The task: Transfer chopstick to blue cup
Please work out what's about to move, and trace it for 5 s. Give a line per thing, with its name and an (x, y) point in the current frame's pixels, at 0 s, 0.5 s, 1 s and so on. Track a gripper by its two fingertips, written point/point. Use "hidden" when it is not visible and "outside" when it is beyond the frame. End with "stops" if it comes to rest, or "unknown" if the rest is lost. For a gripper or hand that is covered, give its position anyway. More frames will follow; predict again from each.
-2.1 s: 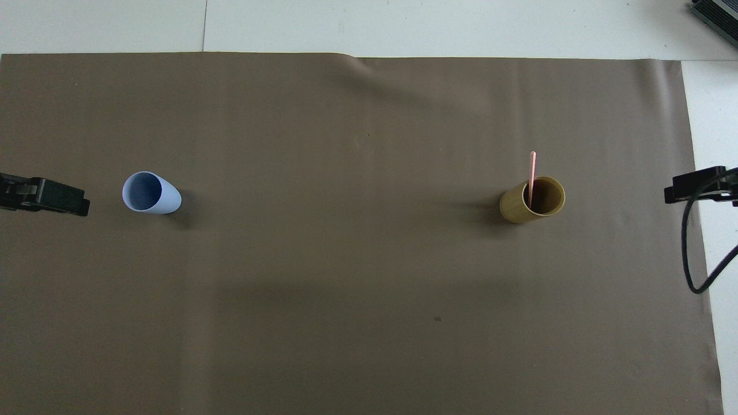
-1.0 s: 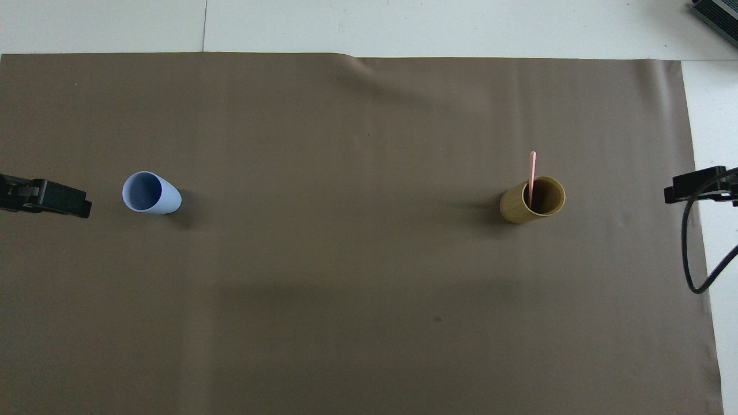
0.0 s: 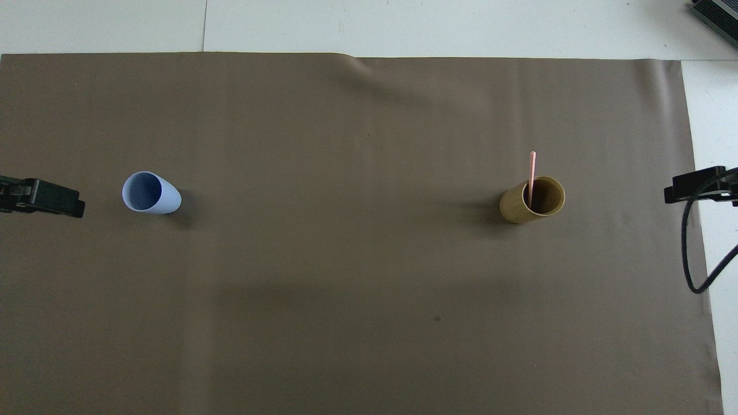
blue cup: (151, 193) (151, 193) (151, 193) (151, 193) (151, 193) (151, 193) (151, 193) (157, 191) (178, 191) (263, 208) (333, 239)
robot's left gripper: (73, 205)/(4, 201) (74, 196)/(5, 192) (66, 181)/outside (107, 157)/(48, 155) (136, 175)/(86, 173) (134, 179)/(87, 179) (143, 184)/(101, 185) (133, 190)/(126, 190) (152, 186)/(150, 186) (246, 203)/(244, 203) (318, 235)/(316, 235)

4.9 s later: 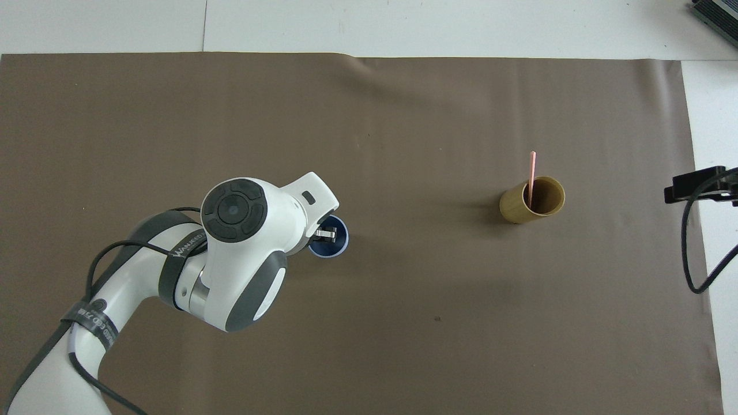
blue cup: (329, 236) (352, 248) (361, 251) stops
pink chopstick: (532, 181) (532, 181) (532, 181) (532, 181) (532, 181) (532, 181) (531, 183) (534, 183) (557, 182) (551, 184) (438, 206)
robot's left gripper: (310, 231)/(308, 231) (343, 246)/(340, 246) (358, 242)/(326, 239) (318, 232)/(271, 228) (185, 195)/(131, 187) (104, 183)/(38, 172) (96, 201)/(28, 190) stops
robot's right gripper: (732, 198)/(670, 195) (737, 195)/(675, 191) (730, 176)/(668, 176) (654, 154)/(606, 173) (572, 135)/(534, 159) (552, 138)/(517, 163) (537, 146)/(523, 155) (536, 148)/(532, 150) (570, 139)/(567, 141) (574, 129)/(570, 131) (444, 149)/(439, 150)

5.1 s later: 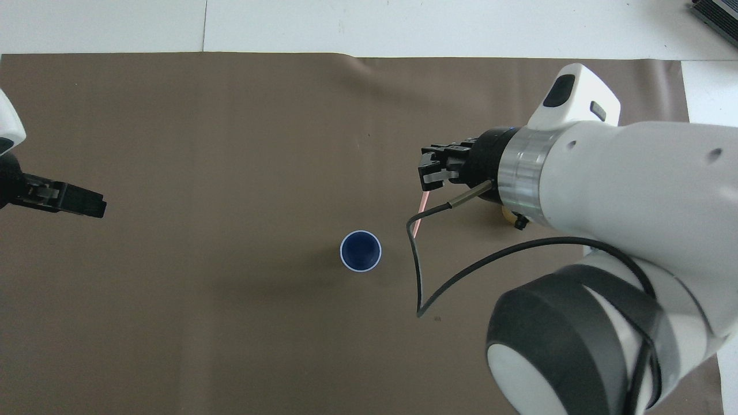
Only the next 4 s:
pink chopstick: (422, 209) (371, 217) (361, 225) stops
robot's right gripper: (429, 151)/(424, 153) (371, 163)/(366, 165) (354, 173)/(350, 175) (367, 186)/(346, 193) (403, 173)/(353, 188) (536, 152)/(478, 155) (652, 174)/(590, 167) (720, 202)/(657, 197) (726, 199)/(661, 199)

